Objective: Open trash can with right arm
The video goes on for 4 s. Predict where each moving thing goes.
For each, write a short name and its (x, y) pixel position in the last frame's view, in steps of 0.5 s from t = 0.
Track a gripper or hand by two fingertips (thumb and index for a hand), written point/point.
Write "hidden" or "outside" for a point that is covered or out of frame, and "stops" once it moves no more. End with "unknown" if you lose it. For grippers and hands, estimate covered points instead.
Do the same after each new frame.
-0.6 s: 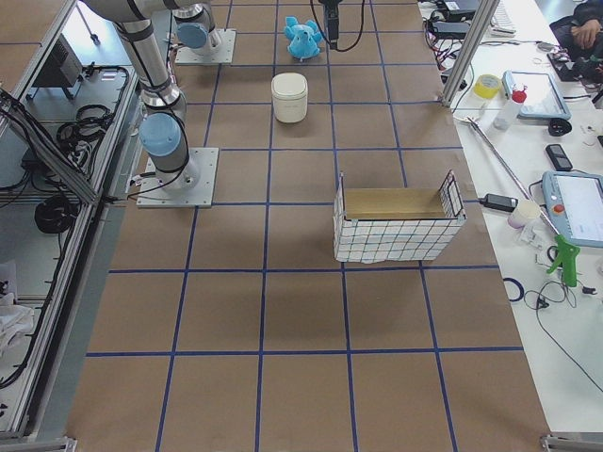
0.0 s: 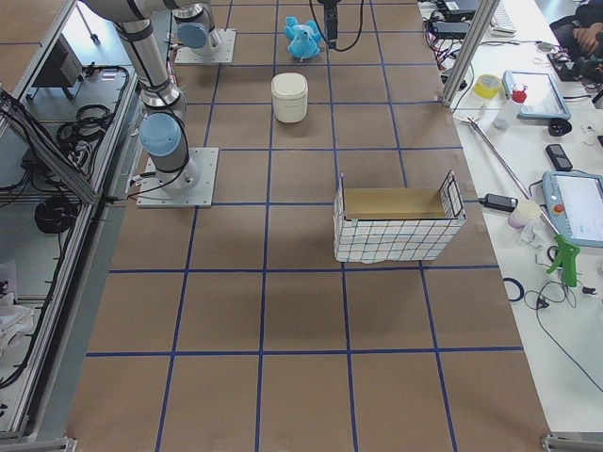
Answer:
cream trash can lid: (289, 84) (289, 84) (289, 84) (289, 84) (289, 84) (289, 82) (288, 77) (288, 72) (287, 68)
black robot gripper: (331, 49)/(334, 49) (324, 53)/(328, 53) (317, 58)/(320, 58) (305, 70)/(309, 70) (294, 81)/(297, 81) (291, 86)/(294, 86) (306, 74)/(309, 74) (321, 62)/(324, 62) (332, 53)/(335, 53)
human hand: (576, 37)/(584, 53) (574, 38)/(579, 53) (572, 40)/(575, 54) (570, 40)/(574, 54) (568, 40)/(573, 55) (567, 39)/(571, 54) (565, 36)/(566, 47) (564, 33)/(561, 41) (562, 31)/(558, 36)

